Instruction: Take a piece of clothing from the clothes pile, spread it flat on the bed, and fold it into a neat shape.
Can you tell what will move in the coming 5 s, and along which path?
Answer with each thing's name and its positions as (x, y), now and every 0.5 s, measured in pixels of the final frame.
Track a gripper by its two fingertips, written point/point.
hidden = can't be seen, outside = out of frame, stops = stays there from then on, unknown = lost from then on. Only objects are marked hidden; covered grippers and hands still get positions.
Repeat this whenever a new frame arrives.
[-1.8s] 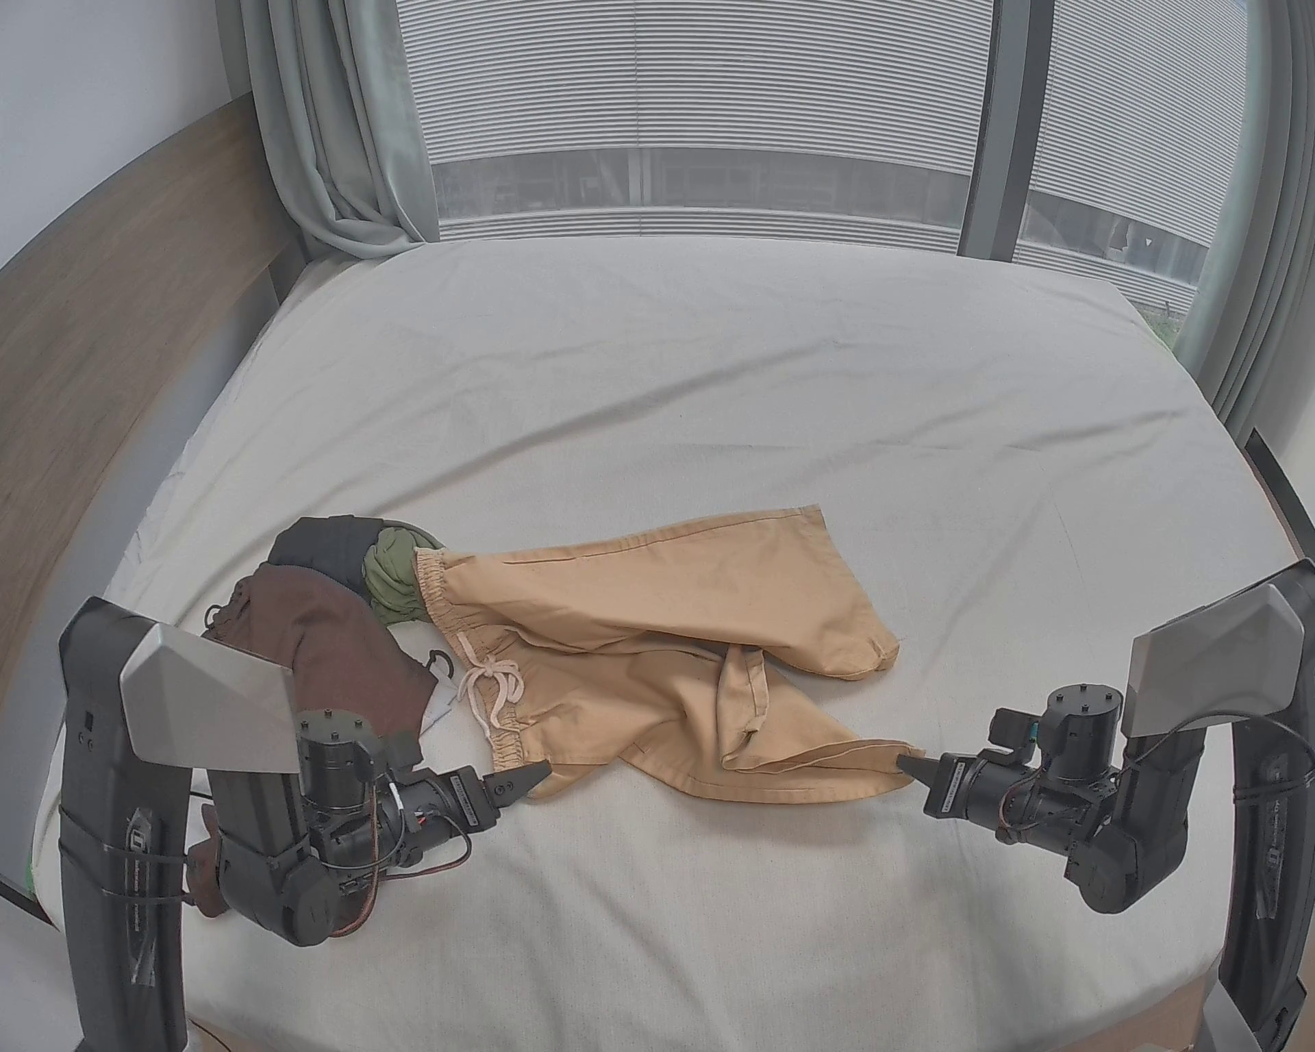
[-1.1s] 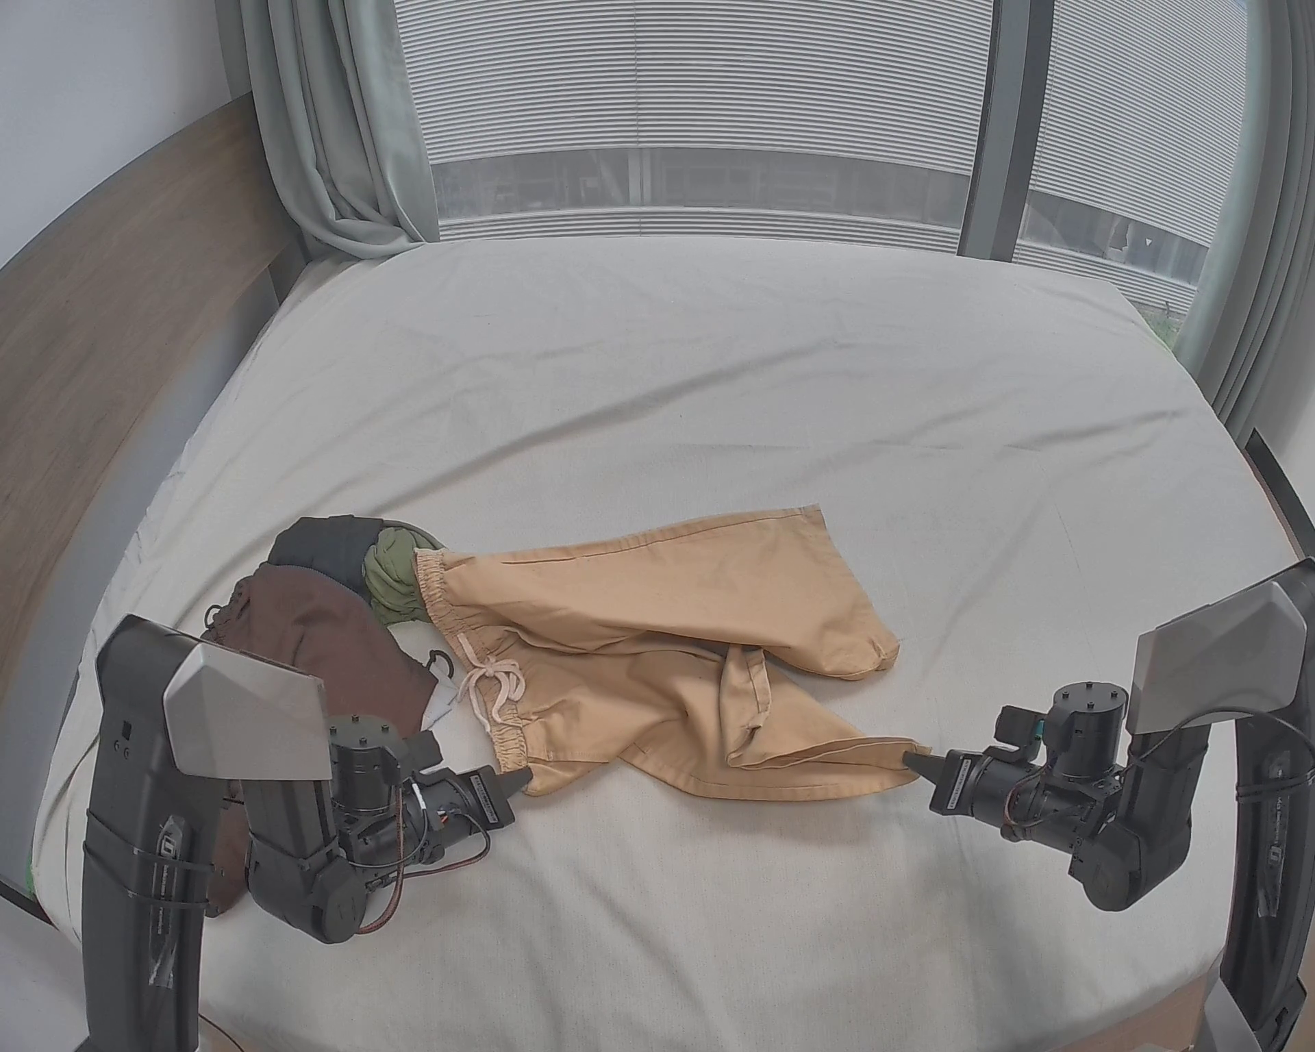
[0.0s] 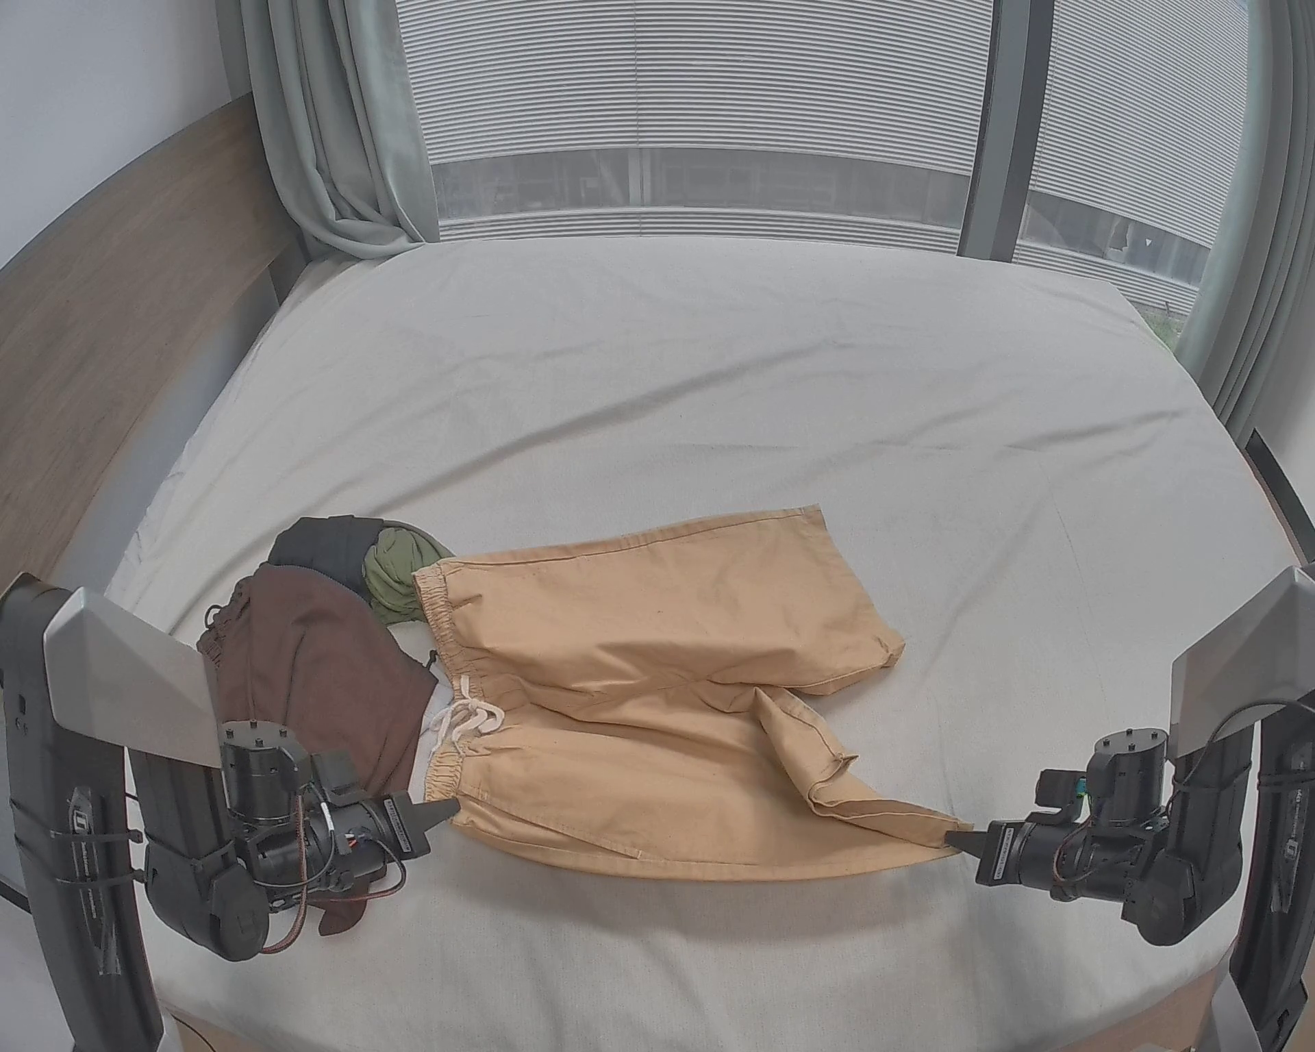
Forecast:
tan drawstring shorts: (666, 695) (662, 710) (662, 713) (662, 713) (662, 713) (664, 713) (683, 715) stops
robot's left gripper: (448, 802)/(453, 801) (420, 821)/(485, 810) (421, 815)/(486, 803) (421, 812)/(486, 801) (422, 813)/(487, 802) (423, 813)/(488, 802) (426, 815)/(491, 804) (427, 816)/(492, 806) (429, 818)/(494, 808) (431, 827)/(496, 816) (436, 840)/(502, 830)
robot's right gripper: (953, 832)/(957, 832) (919, 837)/(982, 834) (855, 800)/(921, 780) (798, 808)/(865, 786) (781, 824)/(817, 812) (835, 788)/(838, 787) (901, 700)/(904, 700) (916, 666)/(920, 666) (900, 656)/(953, 658) (912, 683)/(975, 684) (917, 681)/(979, 683)

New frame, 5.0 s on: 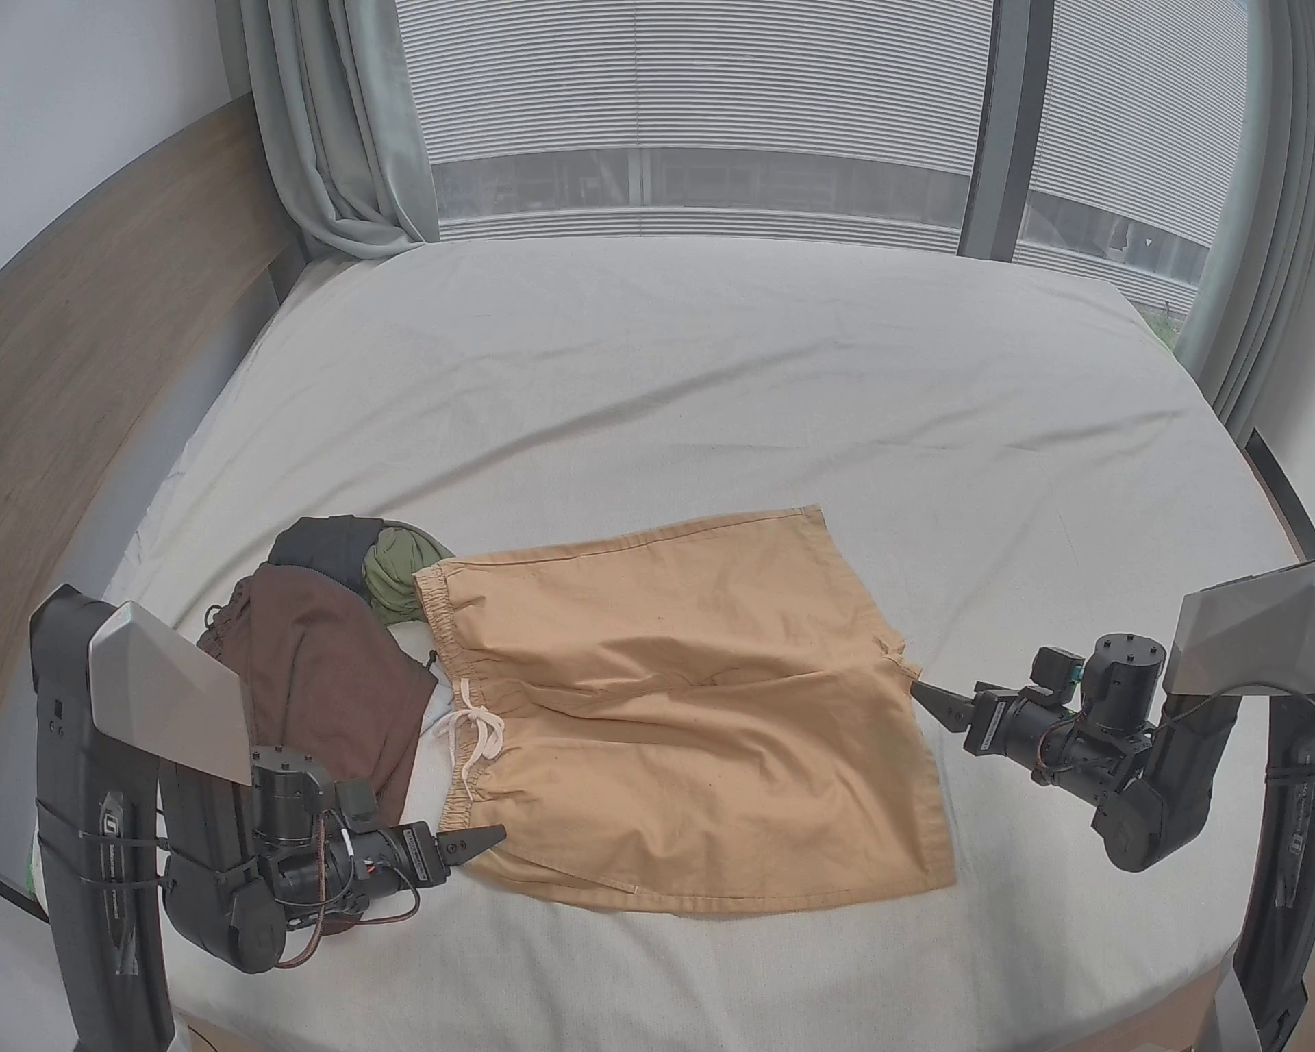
tan drawstring shorts: (686, 715) (686, 715) (686, 715) (686, 715) (686, 715) (686, 717) (686, 721) (687, 733) (690, 750) (692, 770) (688, 760)
robot's left gripper: (436, 840)/(502, 830) (434, 844)/(499, 833) (465, 842)/(473, 841) (467, 843)/(472, 842) (467, 843)/(472, 842) (467, 843)/(472, 842) (467, 843)/(472, 842) (446, 867)/(451, 866) (440, 879)/(444, 879) (441, 943)/(446, 943) (442, 912)/(446, 912)
robot's right gripper: (917, 681)/(979, 683) (915, 684)/(977, 685) (916, 697)/(979, 696) (915, 809)/(980, 793) (903, 877)/(966, 860) (904, 875)/(942, 866) (925, 875)/(928, 874) (949, 892)/(953, 890) (947, 896)/(951, 895) (952, 929)/(956, 928) (952, 867)/(956, 865)

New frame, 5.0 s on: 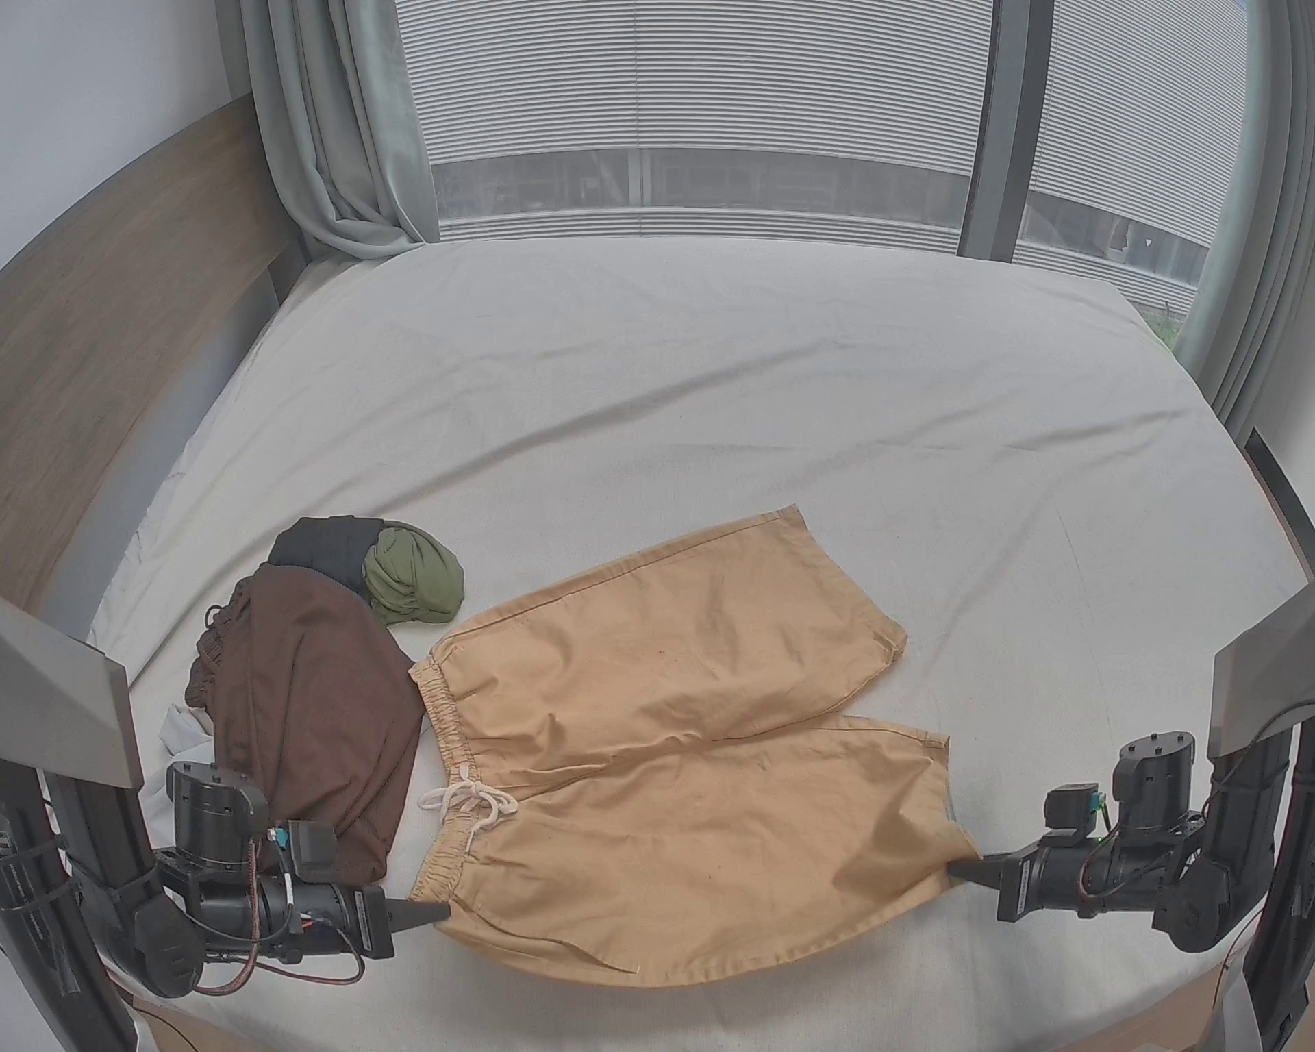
tan drawstring shorts: (688, 760) (682, 736) (682, 713) (687, 687) (683, 673) (676, 662) (669, 654) (664, 656) stops
robot's left gripper: (442, 912)/(446, 912) (439, 841)/(444, 841) (439, 820)/(443, 818) (434, 795)/(439, 792) (428, 766)/(432, 763) (423, 742)/(427, 738) (417, 707)/(420, 703) (422, 682)/(426, 678) (424, 690)/(434, 679) (398, 695)/(443, 639) (411, 685)/(460, 631)
robot's right gripper: (952, 867)/(956, 865) (952, 774)/(956, 773) (945, 701)/(948, 701) (946, 648)/(949, 648) (931, 586)/(934, 587) (907, 529)/(910, 530) (871, 488)/(875, 489) (852, 501)/(855, 502) (842, 502)/(849, 504) (822, 513)/(886, 529) (842, 575)/(906, 595)

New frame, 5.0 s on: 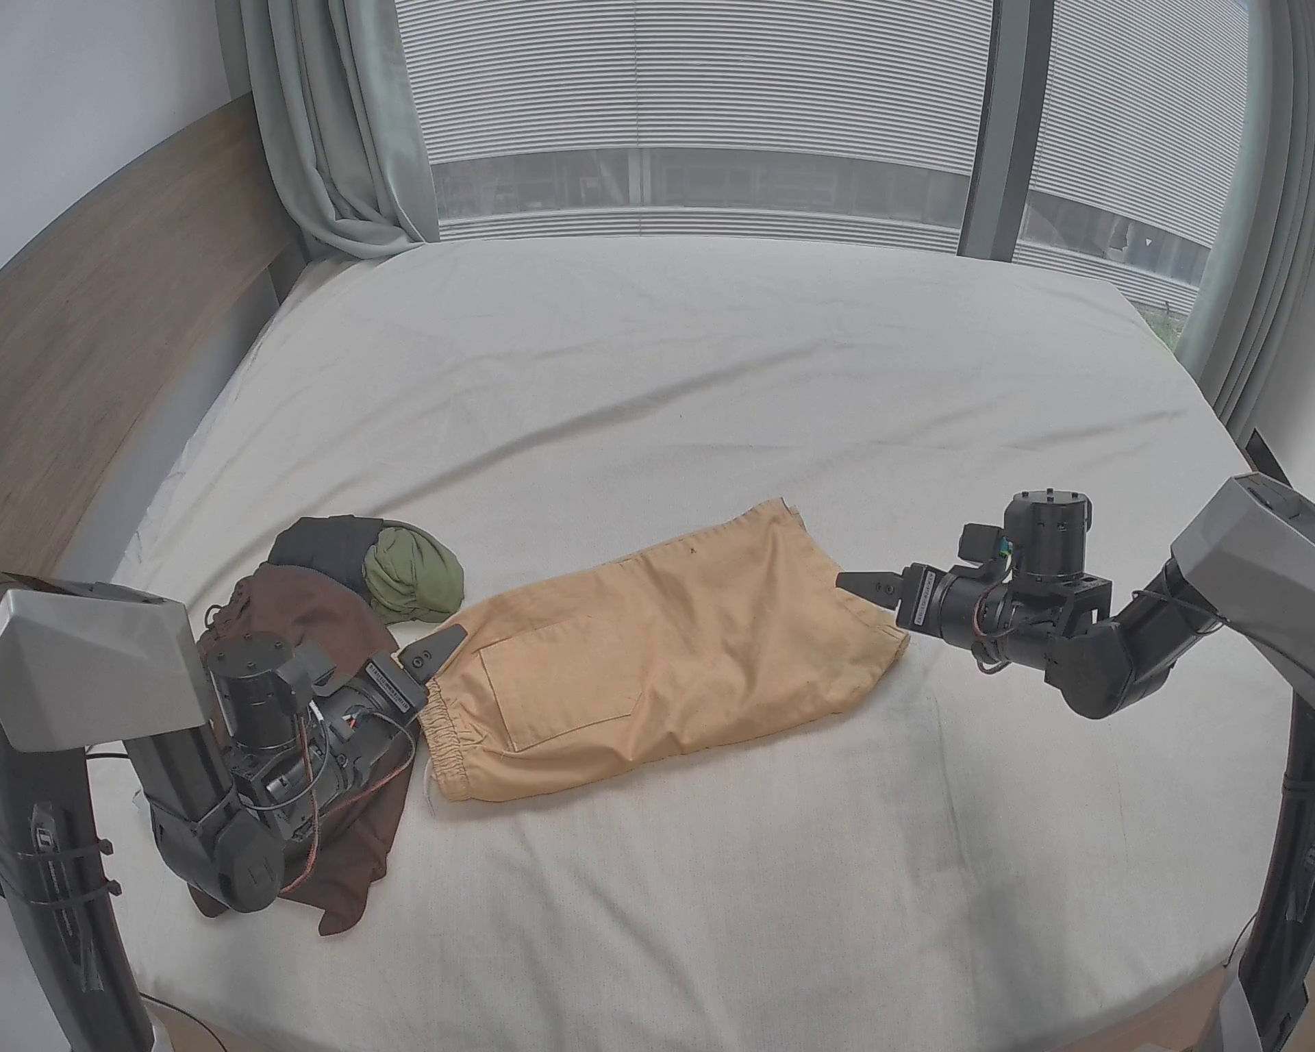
tan drawstring shorts: (653, 655) (653, 655) (653, 655) (653, 655) (653, 655) (655, 657) (671, 671) (706, 698) (735, 721) (752, 736) (752, 741)
robot's left gripper: (411, 685)/(460, 631) (412, 688)/(468, 642) (407, 701)/(473, 669) (406, 703)/(472, 671) (401, 701)/(466, 668) (402, 702)/(467, 669) (403, 706)/(468, 672) (405, 711)/(470, 677) (420, 721)/(481, 685) (429, 716)/(489, 681) (450, 741)/(512, 731)
robot's right gripper: (842, 575)/(906, 595) (840, 611)/(899, 633) (834, 648)/(888, 672) (824, 661)/(878, 683) (793, 656)/(847, 676) (808, 673)/(822, 678) (834, 688)/(838, 690) (874, 731)/(879, 732) (923, 773)/(928, 773) (912, 781)/(950, 785) (861, 822)/(927, 815)

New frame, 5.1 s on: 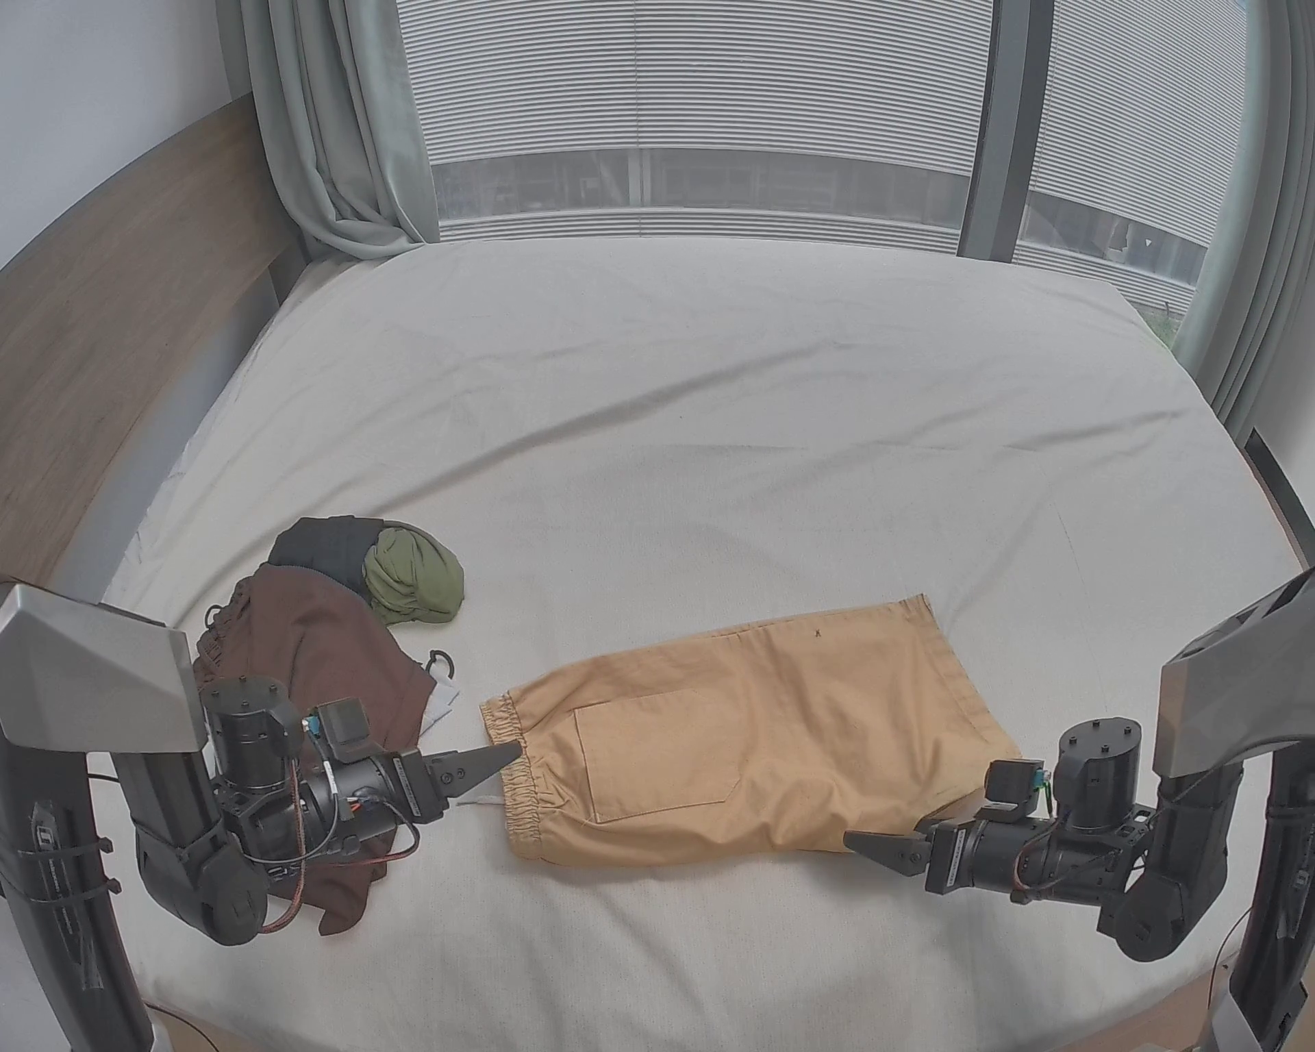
tan drawstring shorts: (752, 742) (752, 742) (752, 742) (752, 742) (752, 742) (752, 742) (744, 743) (737, 745) (713, 756) (670, 768) (629, 783)
robot's left gripper: (456, 751)/(515, 745) (455, 774)/(509, 768) (465, 815)/(520, 808) (492, 819)/(549, 813) (528, 803)/(587, 797) (539, 795)/(600, 788) (549, 781)/(557, 779) (543, 780)/(551, 779) (511, 792)/(519, 790) (462, 786)/(469, 784) (413, 787)/(419, 786)
robot's right gripper: (851, 831)/(916, 819) (858, 830)/(920, 814) (869, 805)/(929, 793) (868, 797)/(929, 785) (866, 797)/(927, 785) (866, 797)/(926, 784) (870, 787)/(931, 777) (872, 787)/(932, 777) (869, 791)/(929, 780) (866, 795)/(927, 784) (863, 801)/(924, 790)

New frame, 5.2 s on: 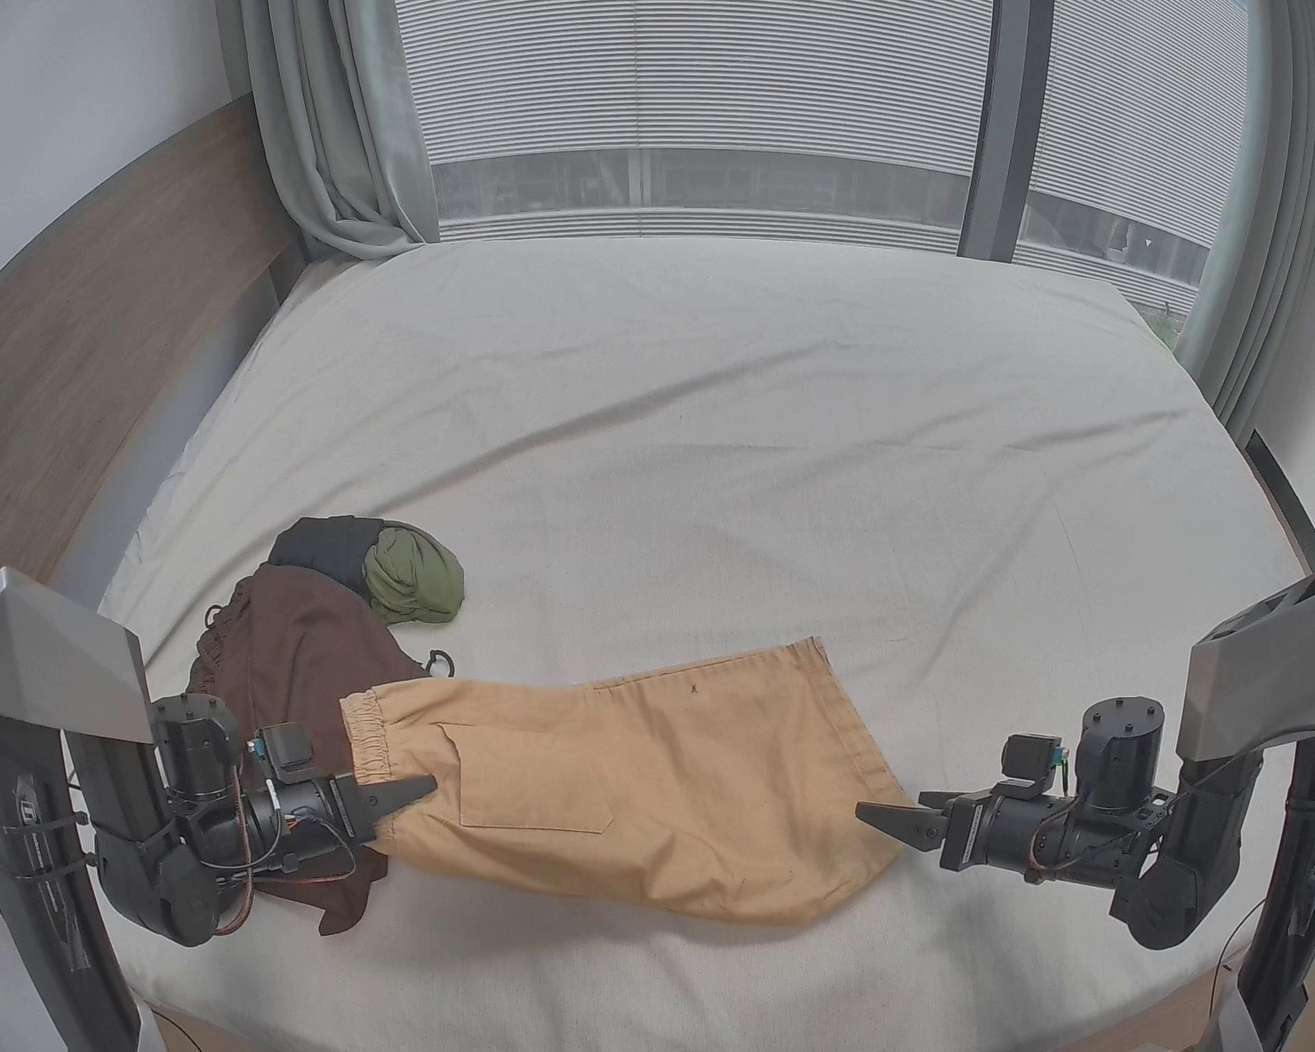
tan drawstring shorts: (631, 783) (686, 777) (732, 770) (748, 775) (754, 781) stops
robot's left gripper: (425, 782)/(431, 781) (550, 731)/(557, 731) (658, 720)/(666, 719) (730, 732)/(738, 731) (765, 754)/(774, 754) (746, 759)/(794, 761) (718, 756)/(784, 759) (659, 736)/(727, 741) (475, 706)/(512, 722) (390, 715)/(423, 752) (386, 762)/(429, 825)
robot's right gripper: (862, 803)/(924, 792) (863, 803)/(924, 792) (865, 798)/(927, 788) (877, 775)/(937, 768) (882, 766)/(942, 760) (885, 762)/(945, 757) (884, 764)/(944, 758) (882, 769)/(942, 762) (878, 773)/(938, 765) (875, 781)/(936, 773) (887, 792)/(949, 783)

